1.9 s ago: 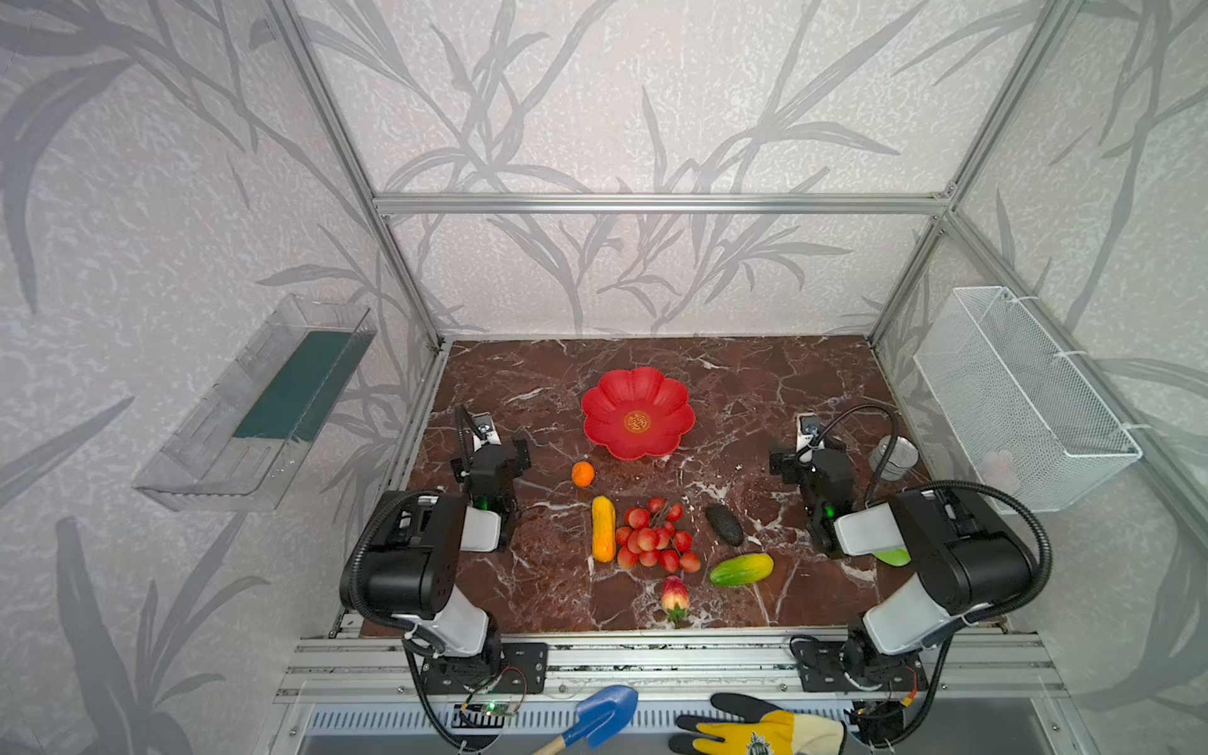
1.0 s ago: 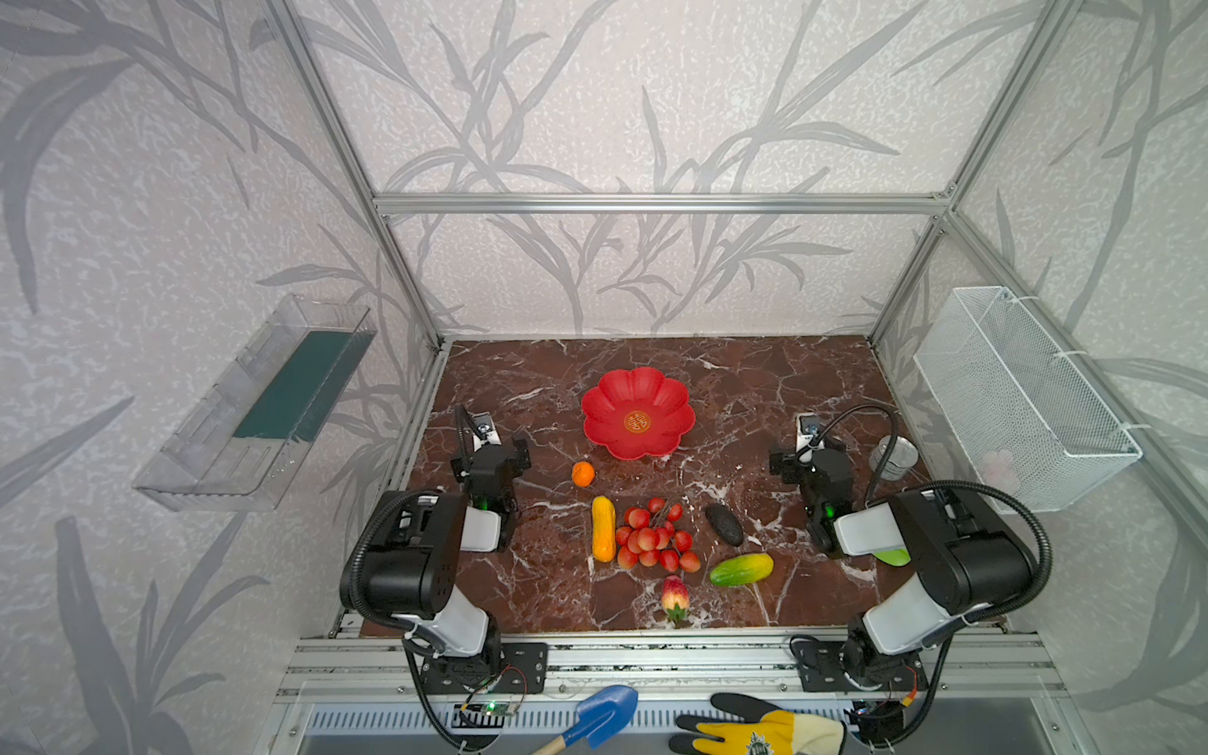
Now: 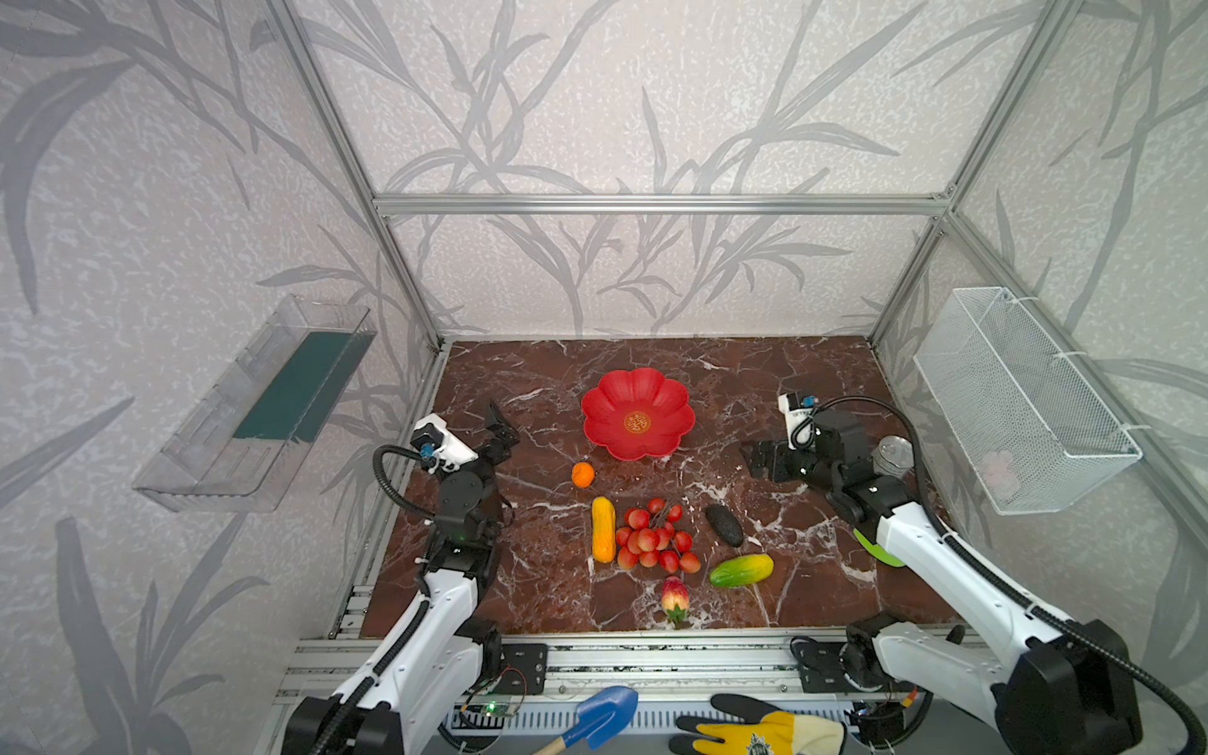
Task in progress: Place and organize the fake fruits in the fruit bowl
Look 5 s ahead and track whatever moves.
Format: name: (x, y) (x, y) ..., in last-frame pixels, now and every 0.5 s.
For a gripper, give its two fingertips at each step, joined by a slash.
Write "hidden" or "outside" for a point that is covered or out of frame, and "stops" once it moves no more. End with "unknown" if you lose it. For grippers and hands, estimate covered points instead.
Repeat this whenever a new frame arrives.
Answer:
dark avocado: (725, 525) (725, 525) (710, 499) (672, 421) (634, 417) stops
small orange: (583, 474) (583, 474) (583, 474) (583, 474) (583, 474) (583, 474) (583, 474) (580, 475) hidden hidden (623, 430)
robot's left gripper: (444, 421)/(490, 398) (448, 423)/(491, 396) (450, 453)/(493, 427) (458, 456)/(497, 433) (486, 481)/(521, 461) (525, 483)/(555, 470) (554, 480)/(583, 472) (569, 468)/(595, 460) (576, 455)/(591, 452) (600, 408)/(614, 405) (608, 411)/(632, 406)
robot's right gripper: (739, 444)/(776, 439) (712, 521)/(744, 510) (710, 520)/(730, 513) (657, 415)/(674, 407) (623, 417)/(640, 408) (632, 425)/(665, 409) (678, 436)/(718, 420) (692, 440)/(732, 425) (696, 444)/(737, 429) (709, 457)/(750, 442) (729, 495)/(772, 487)

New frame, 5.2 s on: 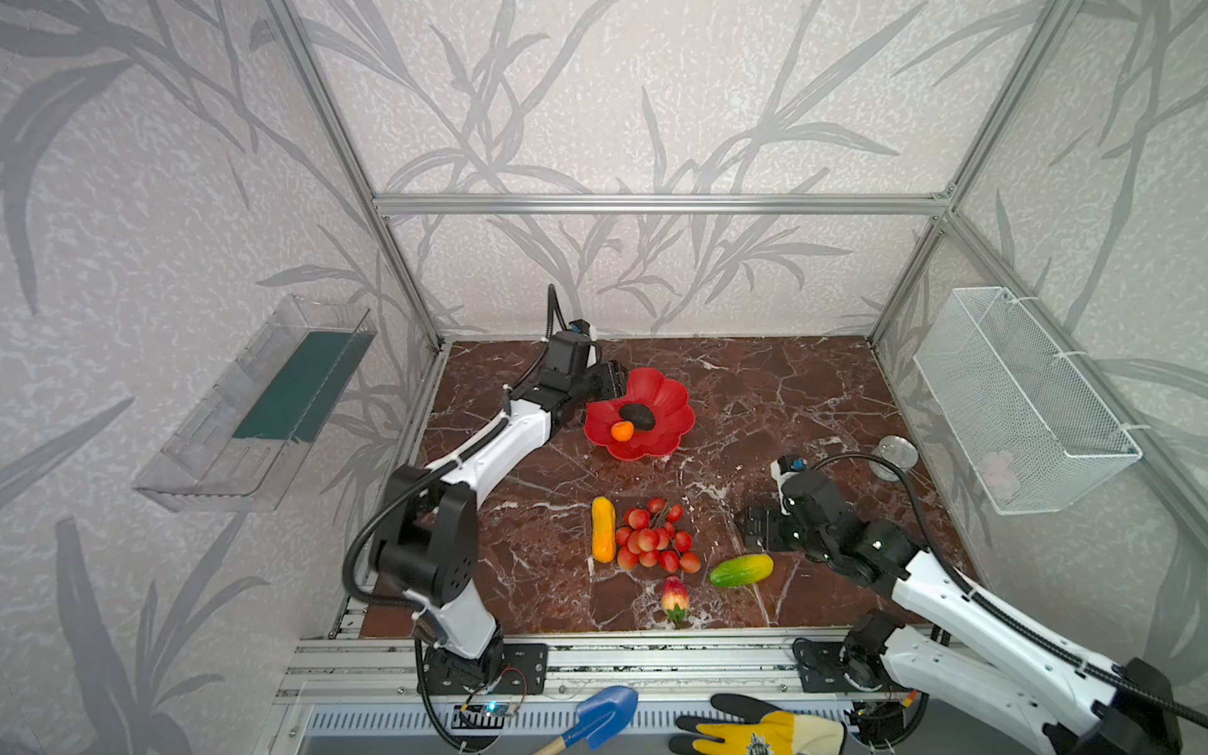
green-yellow mango: (742, 570) (742, 570) (737, 569) (731, 561) (718, 517) (677, 425) (663, 408) (655, 404) stops
long yellow-orange fruit: (604, 528) (604, 528) (604, 528) (604, 528) (604, 528) (604, 528) (604, 528) (604, 528) (604, 528) (600, 488) (595, 428)
robot's left gripper: (601, 377)/(628, 372) (549, 377)/(587, 370) (519, 404)/(557, 392) (509, 440)/(546, 427) (517, 482)/(550, 465) (540, 498)/(568, 484) (564, 506)/(592, 496) (575, 515)/(604, 507) (600, 512)/(617, 509) (589, 491)/(604, 490) (592, 404)/(608, 405)
robot's right gripper: (735, 517)/(779, 517) (740, 568)/(786, 583) (715, 552)/(756, 574) (715, 547)/(744, 560) (713, 495)/(734, 498) (662, 410)/(680, 407) (647, 398)/(663, 395) (641, 391)/(671, 386) (686, 439)/(724, 437) (700, 453)/(739, 452) (710, 458)/(750, 455)

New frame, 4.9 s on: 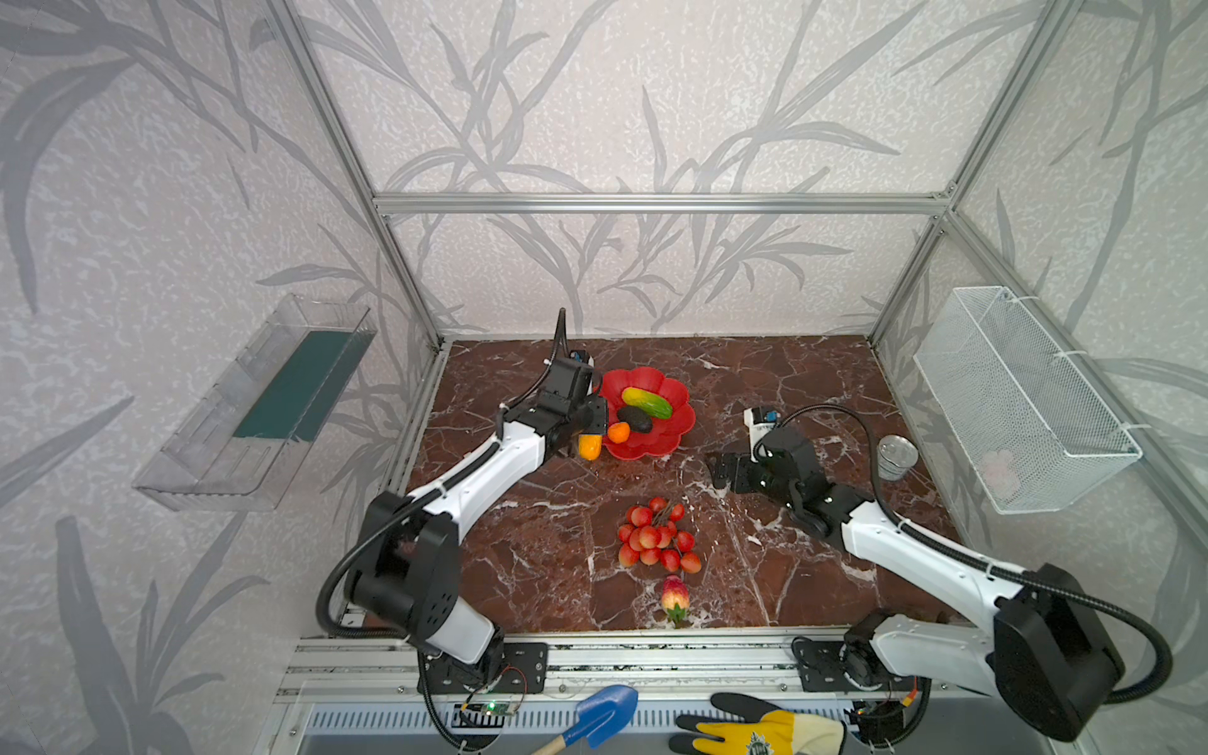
long yellow-orange fruit: (593, 432) (607, 412) stops
red strawberry with green leaves: (674, 600) (674, 600) (674, 600) (674, 600) (674, 599) (671, 596) (679, 531) (681, 445) (665, 431) stops
robot's left gripper: (590, 409)/(605, 410) (604, 392)/(618, 394) (599, 384)/(623, 387) (544, 376)/(582, 371) (506, 410)/(545, 396) (495, 431)/(536, 416) (480, 444)/(525, 425) (471, 454)/(517, 435) (478, 462)/(523, 446) (540, 451)/(570, 446) (645, 466)/(672, 482)
robot's right gripper: (707, 456)/(746, 453) (726, 477)/(766, 474) (724, 491)/(764, 486) (683, 583)/(716, 558) (664, 613)/(697, 585) (662, 607)/(677, 593) (672, 561)/(687, 547) (669, 433)/(686, 427) (650, 430)/(667, 424) (676, 410)/(712, 401) (717, 440)/(757, 436)

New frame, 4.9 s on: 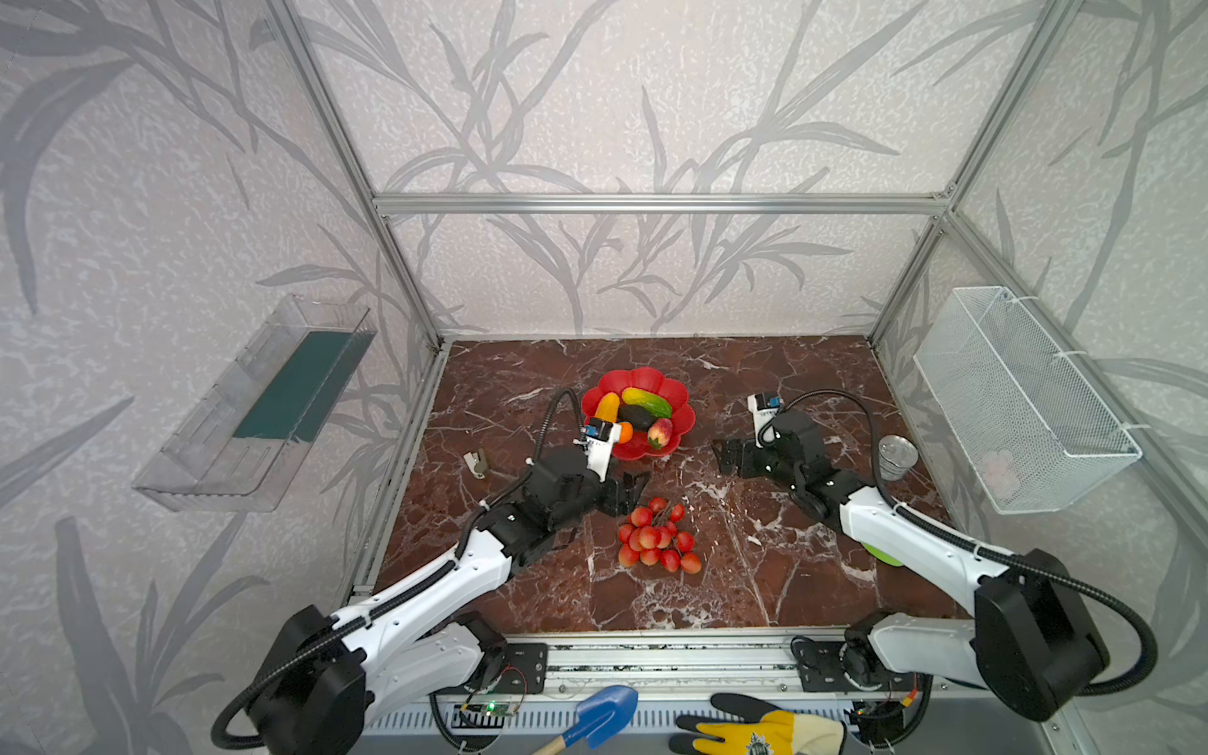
bunch of red lychees: (657, 538) (657, 538) (657, 538) (662, 536) (655, 490) (643, 434) (640, 421) stops
robot's left gripper: (623, 463)/(651, 475) (667, 478)/(689, 497) (677, 485)/(691, 498) (684, 488)/(685, 489) (673, 450)/(674, 451) (645, 367)/(646, 367) (636, 374)/(637, 375) (597, 340)/(637, 347) (492, 450)/(543, 450) (475, 457)/(521, 451) (467, 444)/(512, 435)
robot's right gripper: (712, 442)/(751, 436) (719, 439)/(758, 436) (726, 441)/(765, 439) (728, 441)/(766, 439) (728, 439)/(766, 438) (732, 436)/(771, 436) (741, 434)/(780, 435) (743, 436)/(782, 437) (767, 448)/(813, 444) stops

